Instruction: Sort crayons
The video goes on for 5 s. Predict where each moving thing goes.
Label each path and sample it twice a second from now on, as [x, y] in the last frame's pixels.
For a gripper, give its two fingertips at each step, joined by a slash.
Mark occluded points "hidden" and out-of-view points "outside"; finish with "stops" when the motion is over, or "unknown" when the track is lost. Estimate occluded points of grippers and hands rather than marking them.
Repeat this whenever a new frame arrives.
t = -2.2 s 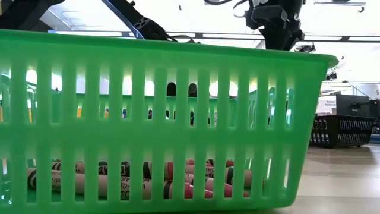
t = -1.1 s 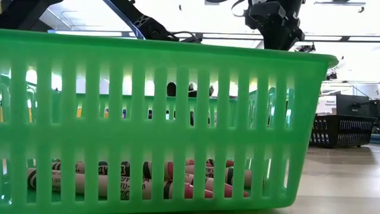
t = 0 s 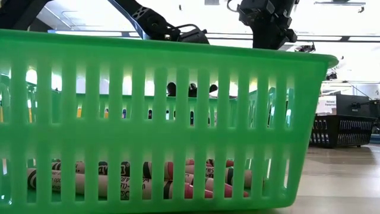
left gripper: [190, 124]/[195, 124] [188, 128]/[194, 128] [186, 134]/[193, 134] [187, 133]/[193, 133] [190, 125]/[195, 125] [171, 95]/[174, 96] [106, 83]/[109, 84] [96, 79]/[100, 80] [87, 75]/[91, 75] [77, 70]/[81, 70] [73, 64]/[77, 64]
right gripper: [255, 67]/[260, 68] [255, 67]/[260, 68] [255, 67]/[260, 68] [254, 67]/[259, 68] [252, 67]/[257, 68] [249, 66]/[254, 67] stops

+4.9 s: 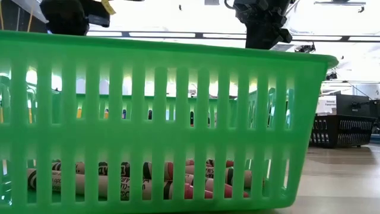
left gripper: [77, 64]/[81, 64] [55, 64]/[59, 64] [45, 64]/[49, 64] [65, 54]/[68, 55] [85, 44]/[87, 46] [92, 41]/[94, 42] stops
right gripper: [246, 65]/[251, 67] [246, 65]/[251, 67] [246, 65]/[251, 67] [246, 65]/[251, 67] [246, 65]/[251, 67] [246, 65]/[251, 67] [246, 65]/[251, 67] [246, 65]/[251, 67] [246, 47]/[249, 49] [248, 8]/[247, 12] [258, 6]/[258, 15]

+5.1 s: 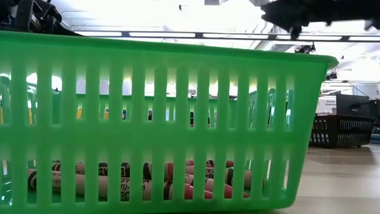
right gripper: [261, 8]/[261, 17] [282, 22]/[281, 30] [288, 27]/[287, 35] [293, 32]/[292, 39] [293, 35]/[292, 43] [293, 37]/[290, 46] stops

